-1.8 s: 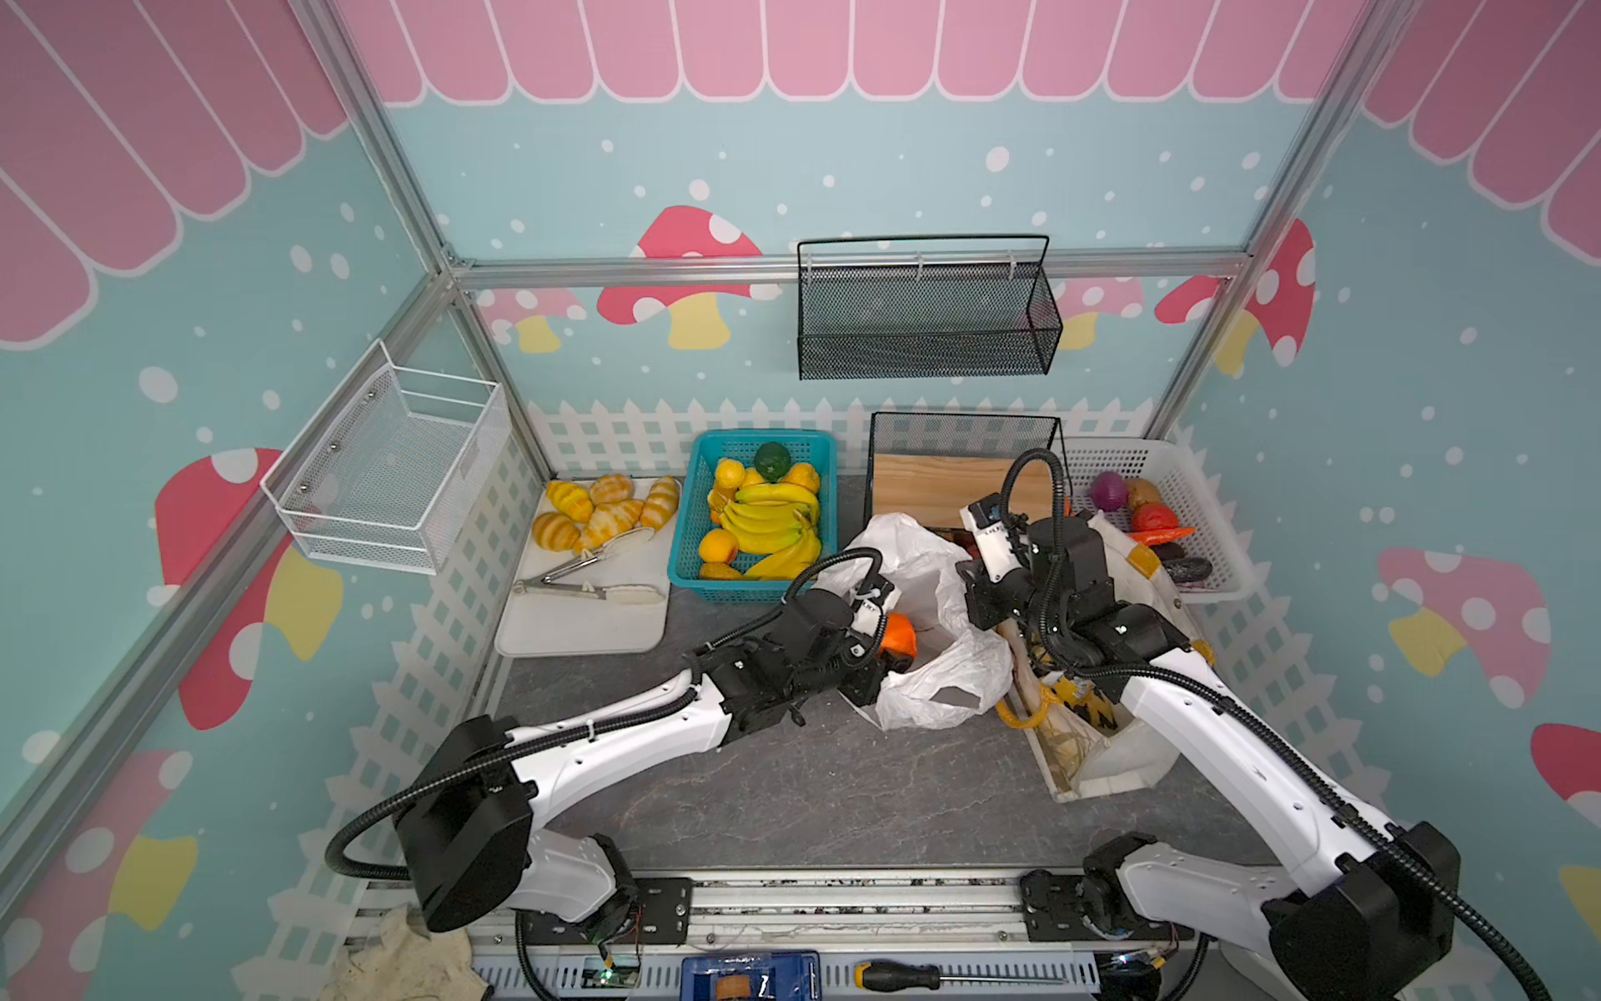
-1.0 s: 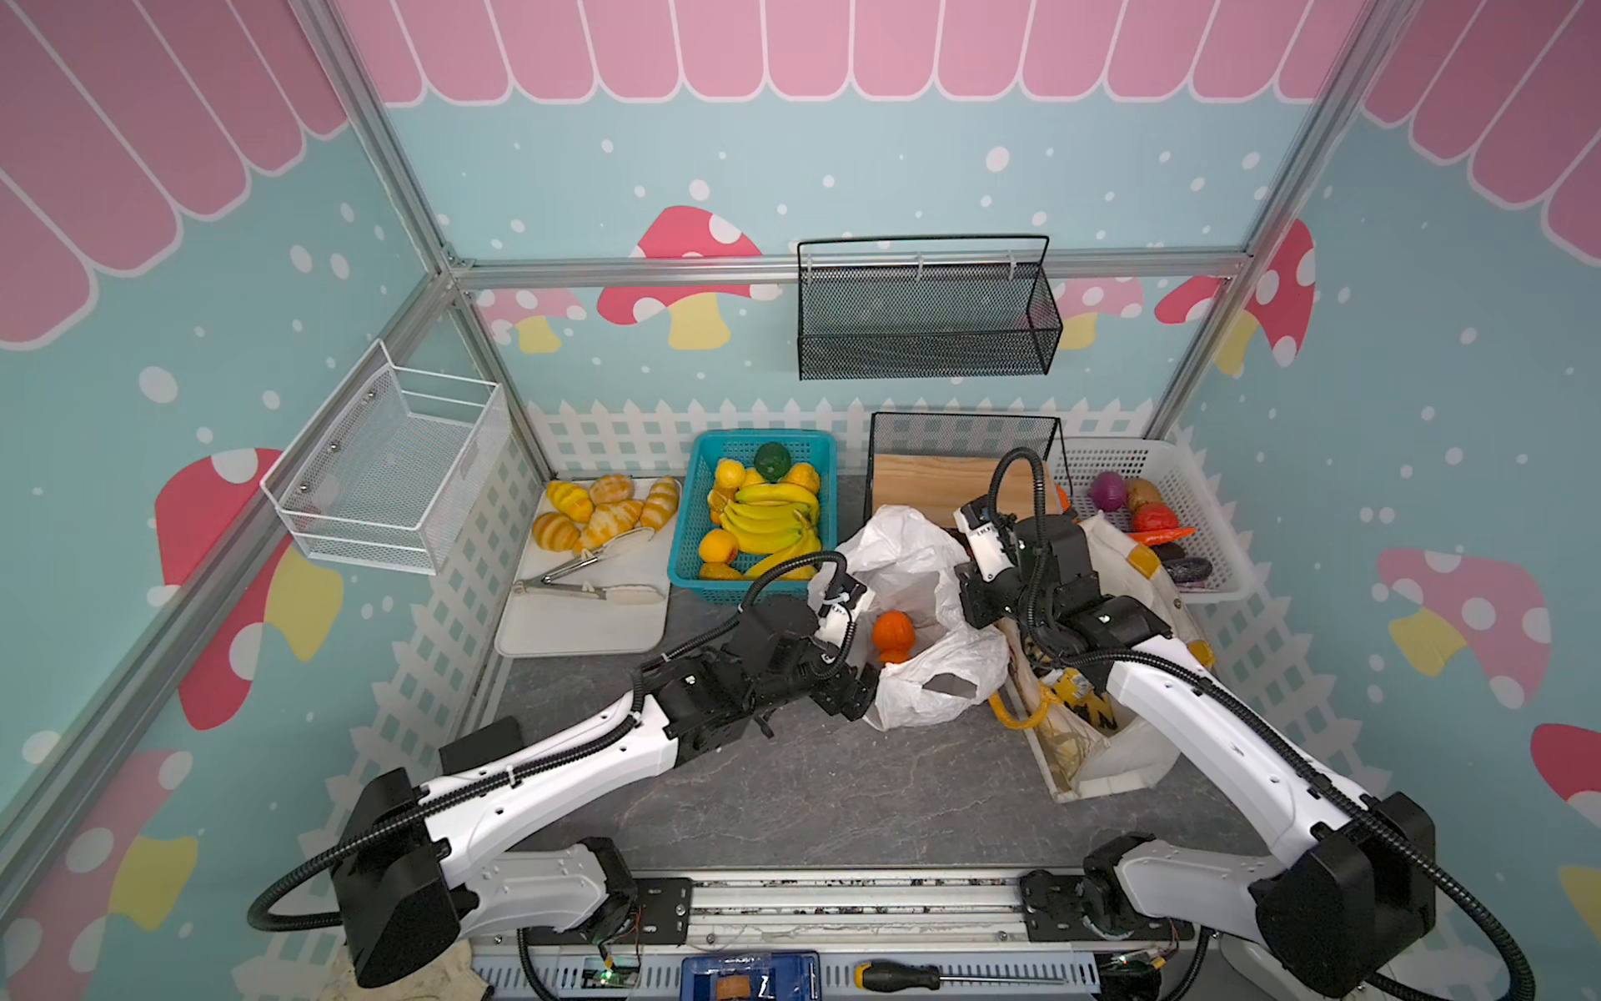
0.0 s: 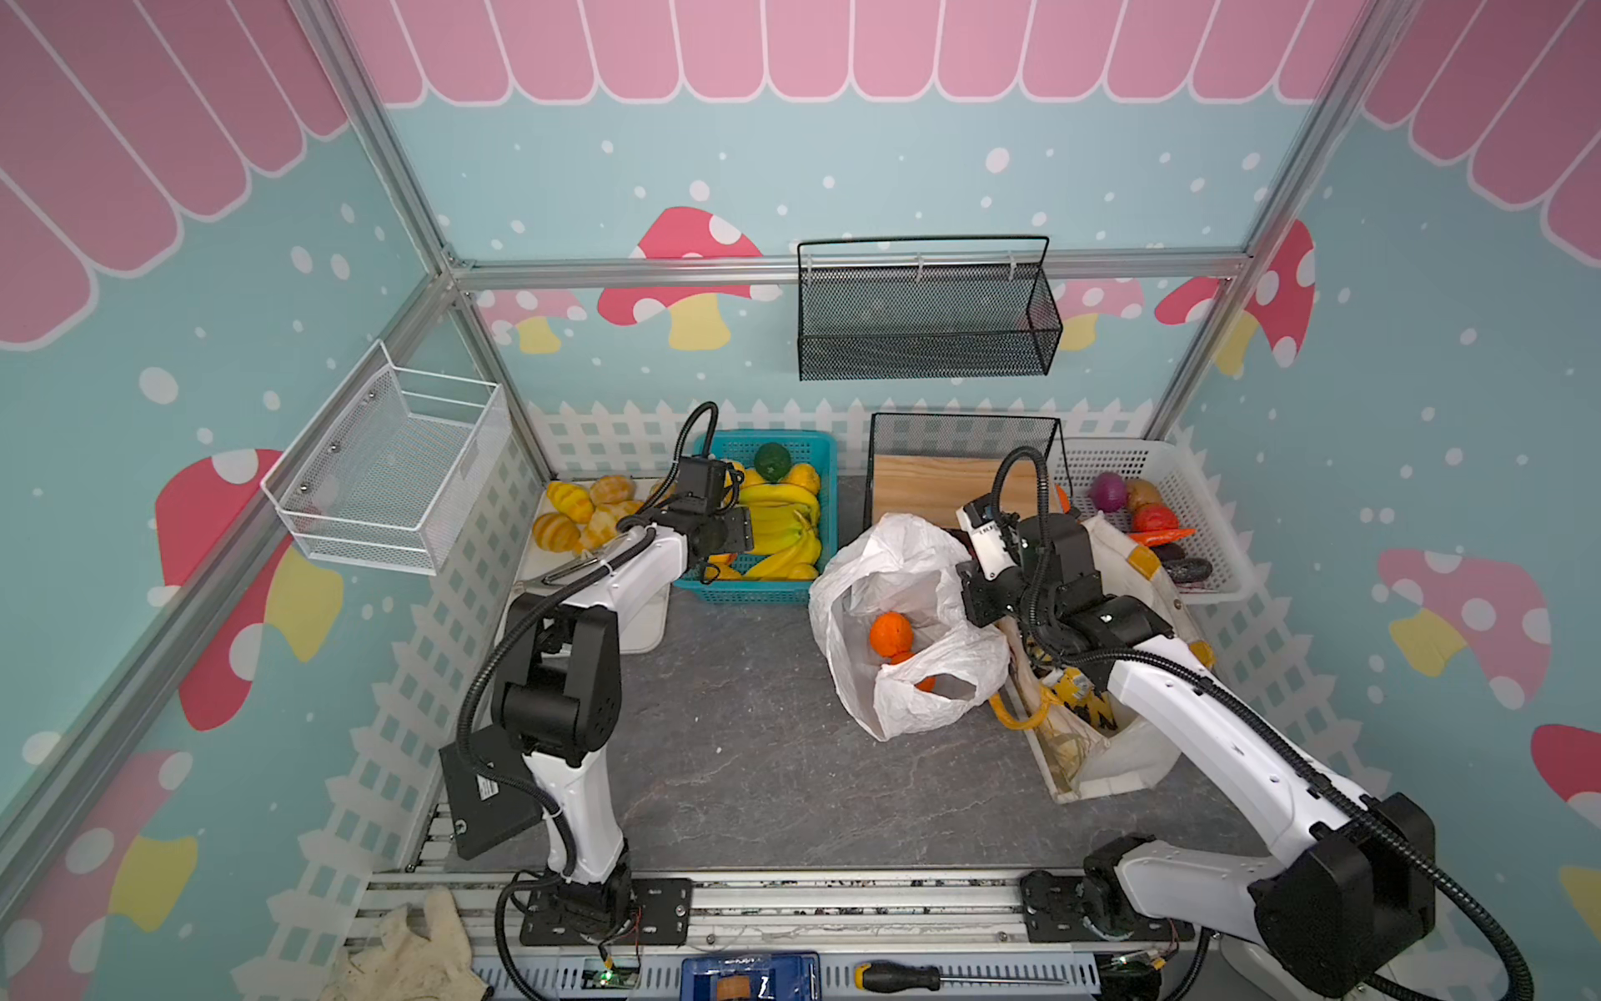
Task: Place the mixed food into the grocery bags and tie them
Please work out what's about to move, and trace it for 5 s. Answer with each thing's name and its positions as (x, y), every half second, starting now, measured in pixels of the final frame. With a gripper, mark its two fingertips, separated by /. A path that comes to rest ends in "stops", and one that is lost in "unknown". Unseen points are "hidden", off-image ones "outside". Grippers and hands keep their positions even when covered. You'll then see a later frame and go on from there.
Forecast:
robot's left gripper: (702, 531)/(744, 526) (701, 543)/(743, 543) (709, 545)/(739, 546) (742, 575)/(778, 579) (846, 635)/(876, 659) (831, 639)/(867, 662) (828, 635)/(873, 665) (780, 590)/(827, 614) (691, 534)/(736, 525) (693, 558)/(738, 559) (707, 568)/(739, 570)

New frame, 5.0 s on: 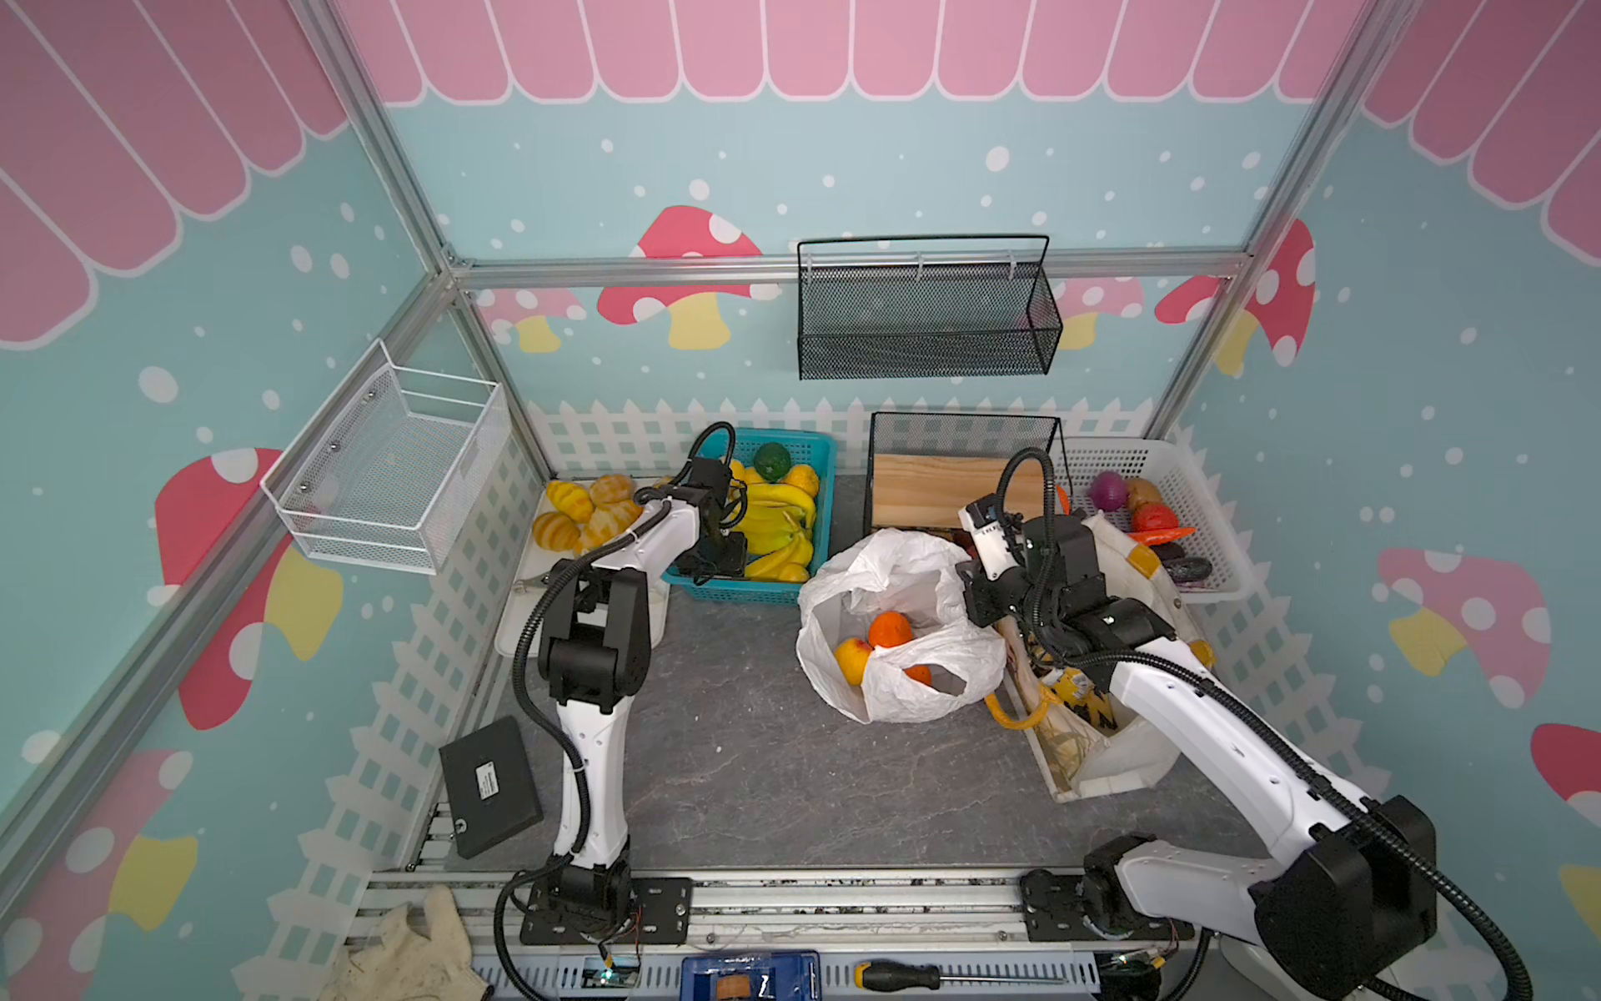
small oblong yellow fruit: hidden hidden (808, 636) (866, 633) (857, 658) (848, 683) stops
banana bunch: (763, 526) (759, 536) (758, 538) (758, 538) (758, 538) (758, 538) (758, 538) (758, 538) (758, 538) (747, 532) (742, 587)
robot's left gripper: (707, 568)/(739, 570) (727, 560)/(760, 561) (798, 630)/(828, 648) (865, 628)/(894, 646) (849, 629)/(894, 657) (767, 574)/(809, 589) (712, 524)/(751, 514) (707, 516)/(739, 508) (716, 501)/(728, 498) (700, 491)/(705, 490) (688, 542)/(695, 542)

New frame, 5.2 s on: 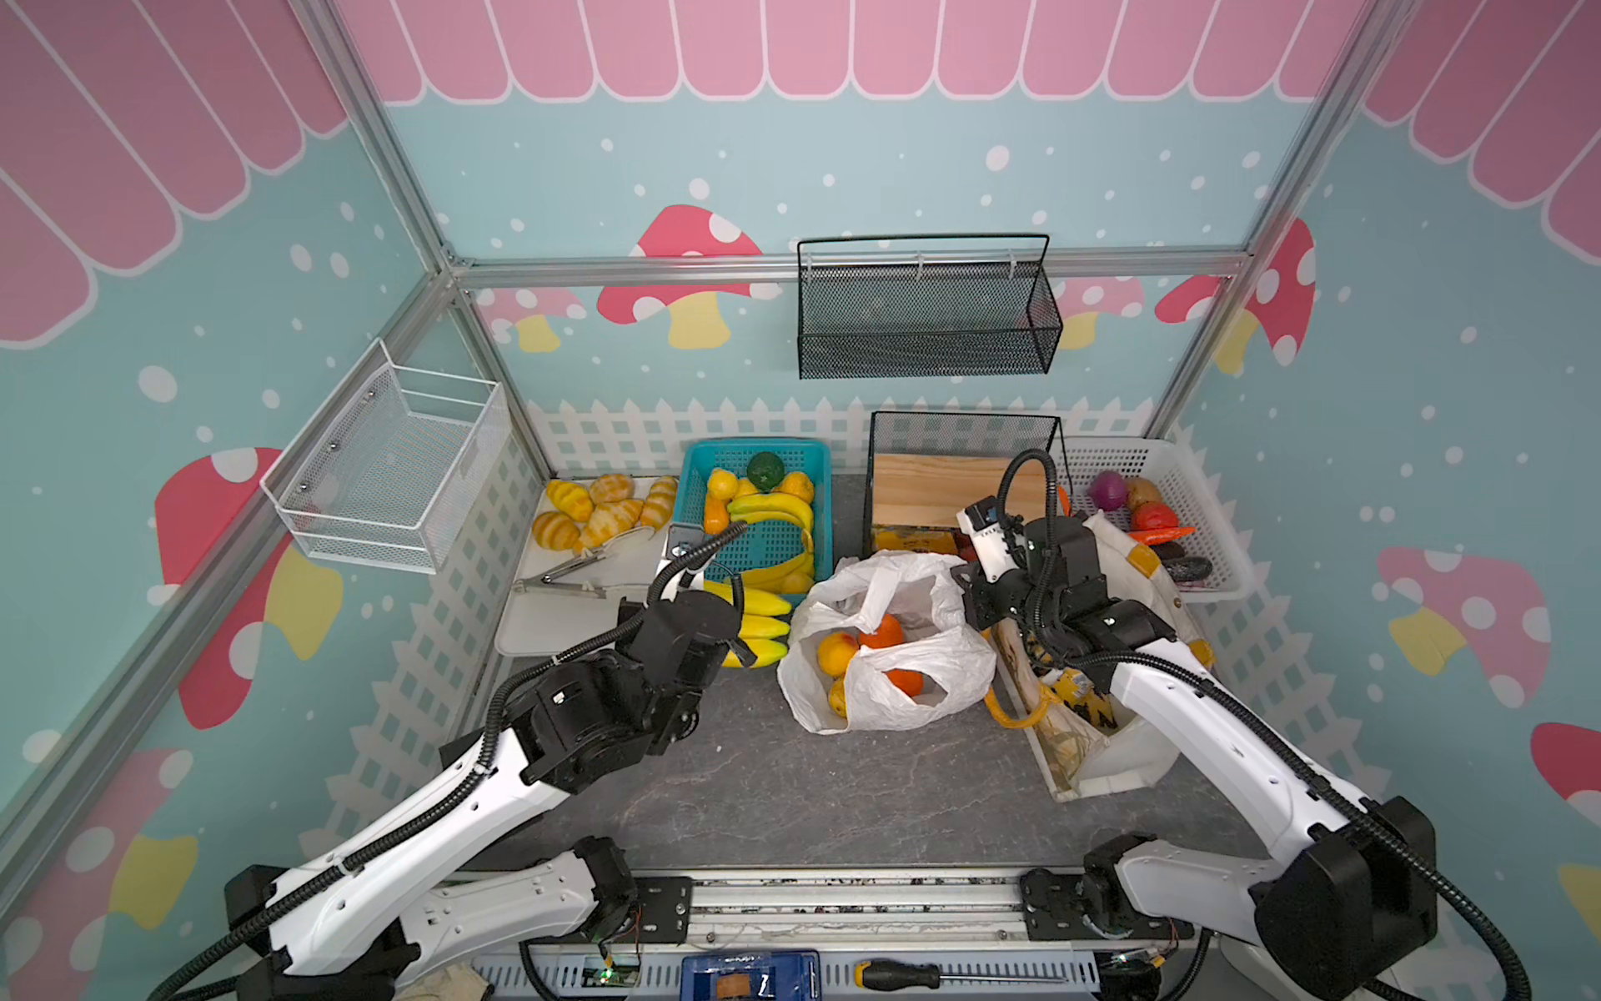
white plastic bag: (886, 643) (891, 643) (897, 643) (902, 650) (906, 656) (910, 665) (897, 663) (872, 647) stops
banana bunch: (743, 626) (763, 688) (821, 685) (859, 696) (898, 706) (897, 707) (888, 707) (872, 703) stops
robot's left gripper: (675, 575)/(682, 576) (708, 616)/(714, 619) (785, 593)/(791, 595) (862, 596)/(868, 598) (857, 604)/(894, 620) (841, 605)/(881, 645) (853, 602)/(891, 643) (801, 575)/(801, 575) stops
robot's right gripper: (953, 572)/(954, 571) (953, 572)/(954, 571) (953, 572)/(954, 571) (949, 574)/(951, 573) (952, 575)/(953, 574) (949, 575)/(950, 575) (943, 573)/(945, 572) (877, 556)/(902, 539) (831, 685)/(854, 626) (860, 771)/(865, 699) (883, 757)/(889, 692)

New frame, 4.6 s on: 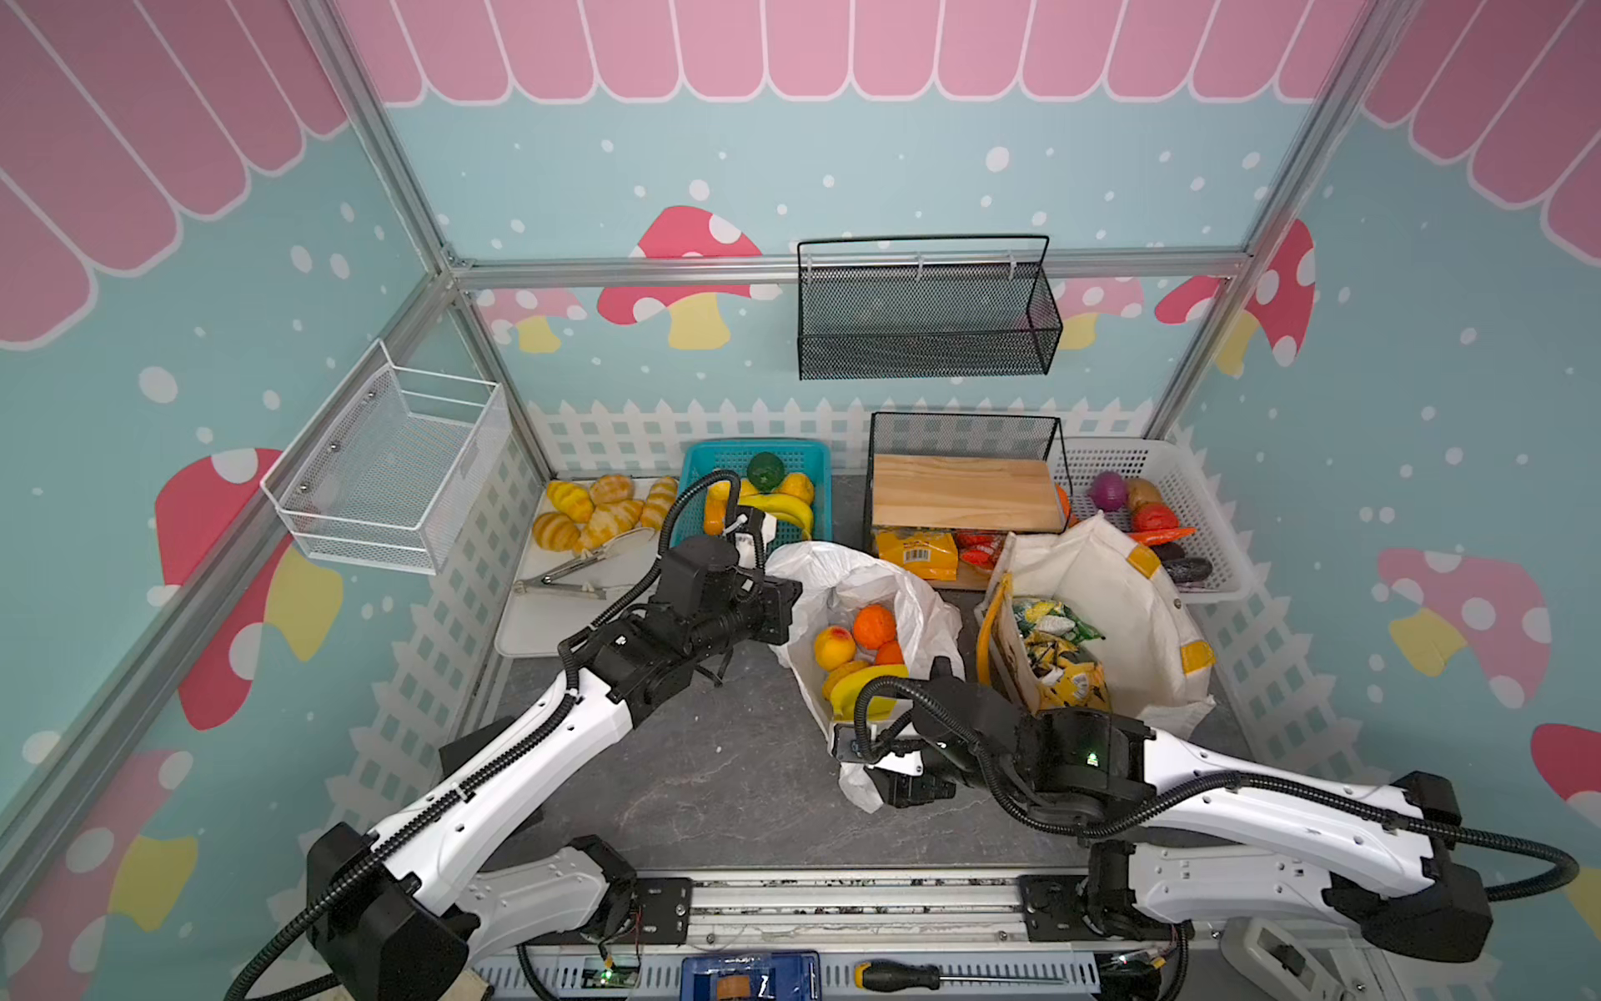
white plastic bag: (870, 658) (872, 658) (873, 658) (871, 639) (874, 617) (882, 612) (889, 610) (896, 608) (896, 608) (877, 607) (861, 604)
robot's left gripper: (799, 587)/(800, 587) (799, 588)/(799, 588) (800, 588)/(800, 588) (778, 581)/(779, 581) (752, 575)/(753, 575) (750, 576)/(764, 579) (744, 593)/(774, 644) (783, 575)/(796, 644) (814, 598)/(814, 625) (791, 546)/(792, 546) (762, 514)/(763, 514)
robot's right gripper: (868, 765)/(873, 695) (886, 759)/(892, 694) (885, 759)/(884, 718) (944, 603)/(945, 602) (988, 488)/(990, 487) (968, 456)/(970, 455) (940, 458)/(941, 457) (936, 461)/(937, 460) (936, 461)/(937, 460) (952, 457)/(954, 456) (976, 435)/(990, 427)

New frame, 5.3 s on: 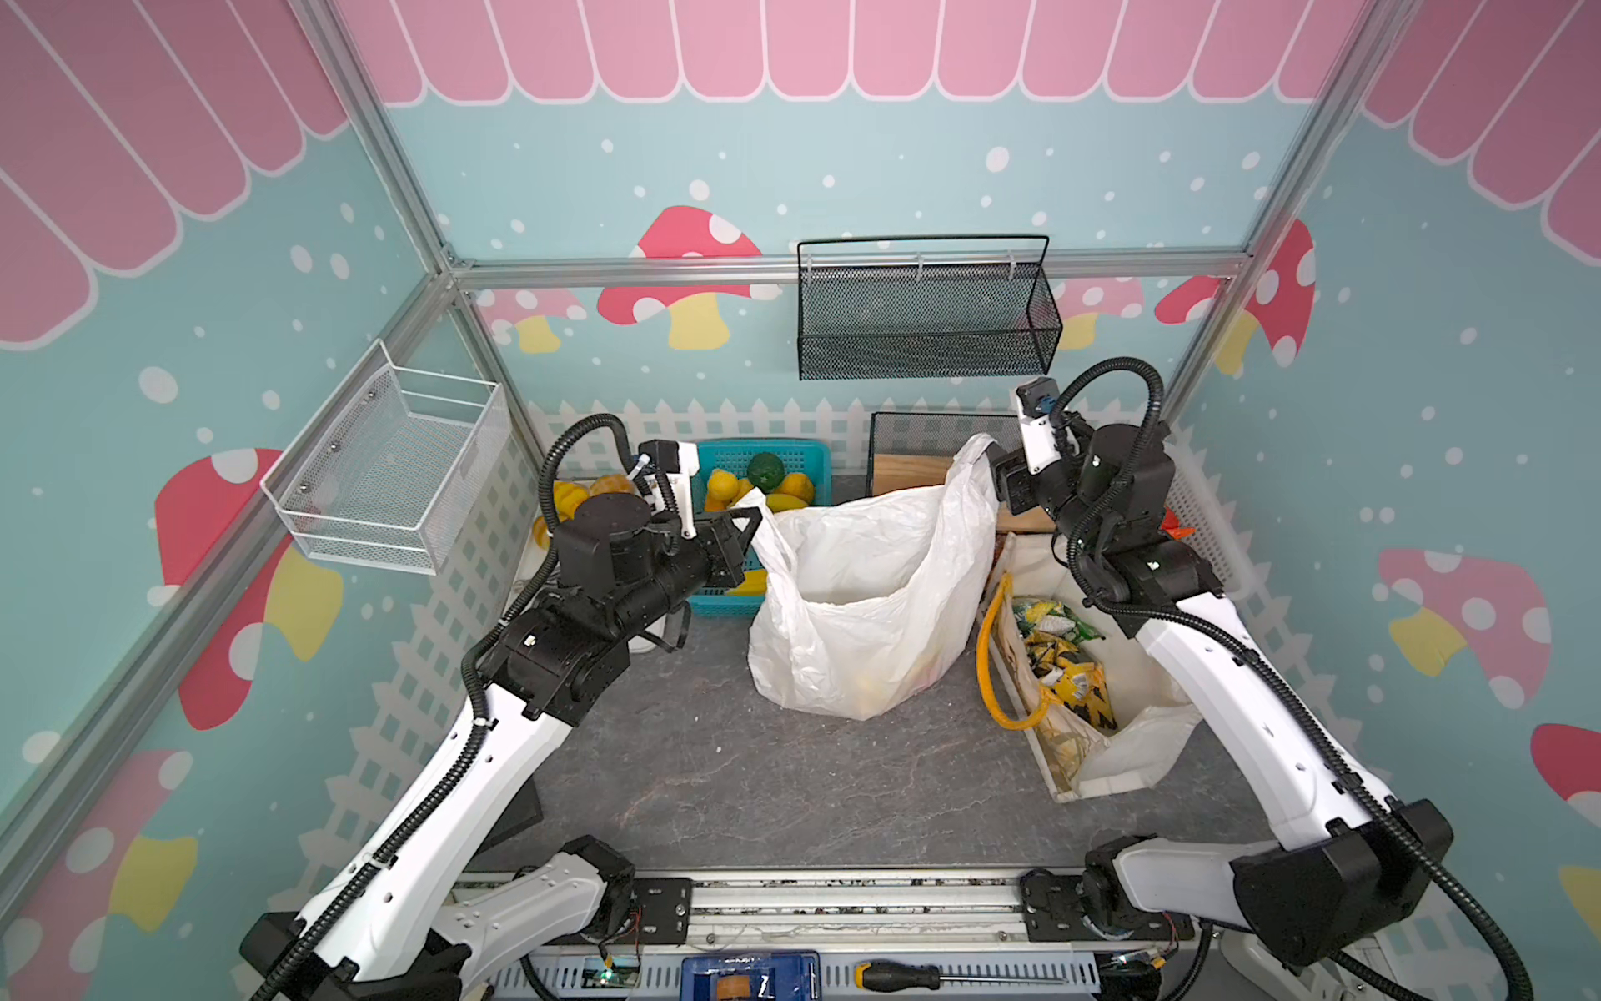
white plastic bag: (870, 596) (886, 593) (866, 601) (866, 601) (868, 603) (861, 603) (844, 603) (845, 619) (845, 626) (858, 608) (856, 606)
robot's left gripper: (758, 514)/(758, 514) (756, 513)/(756, 513) (738, 503)/(739, 503) (741, 502)/(742, 502) (752, 511)/(752, 511) (763, 520)/(763, 520) (773, 520)/(774, 520) (765, 528)/(791, 546) (811, 538)/(833, 566) (823, 523)/(824, 523) (821, 523)/(822, 523)
robot's right gripper: (985, 438)/(1033, 416) (984, 495)/(1034, 465) (994, 548)/(1041, 506) (799, 581)/(822, 519) (757, 591)/(787, 531) (761, 562)/(795, 503) (766, 571)/(767, 565) (812, 590)/(812, 588) (811, 603)/(811, 601) (797, 614)/(821, 565) (762, 568)/(803, 531)

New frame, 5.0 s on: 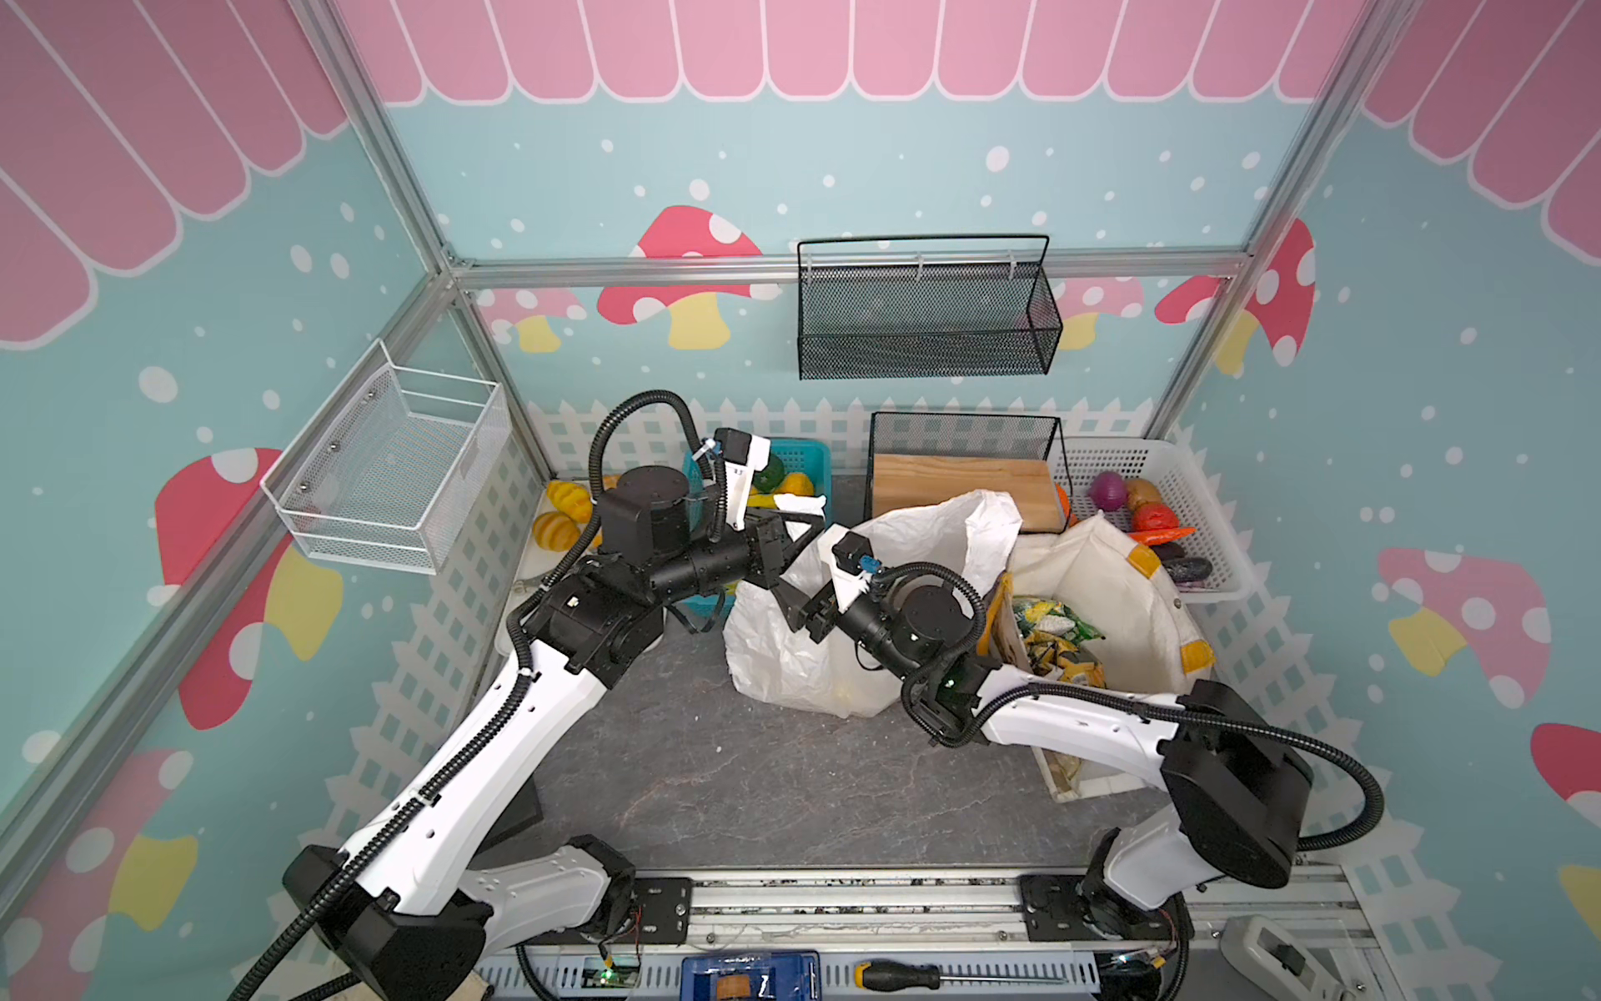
robot's left gripper: (821, 523)/(822, 523) (819, 528)/(819, 528) (819, 517)/(819, 517) (813, 516)/(813, 516) (796, 505)/(796, 505) (767, 485)/(768, 485) (758, 484)/(759, 484) (758, 487)/(758, 487) (684, 515)/(719, 517) (835, 549)/(856, 602) (899, 490)/(917, 550)
robot's right gripper: (762, 568)/(803, 531) (778, 564)/(801, 552) (758, 561)/(803, 535) (774, 525)/(814, 520) (773, 559)/(828, 541) (775, 556)/(831, 506) (913, 554)/(967, 497) (922, 563)/(940, 542) (931, 548)/(932, 546) (923, 562)/(924, 560) (924, 565)/(925, 563)

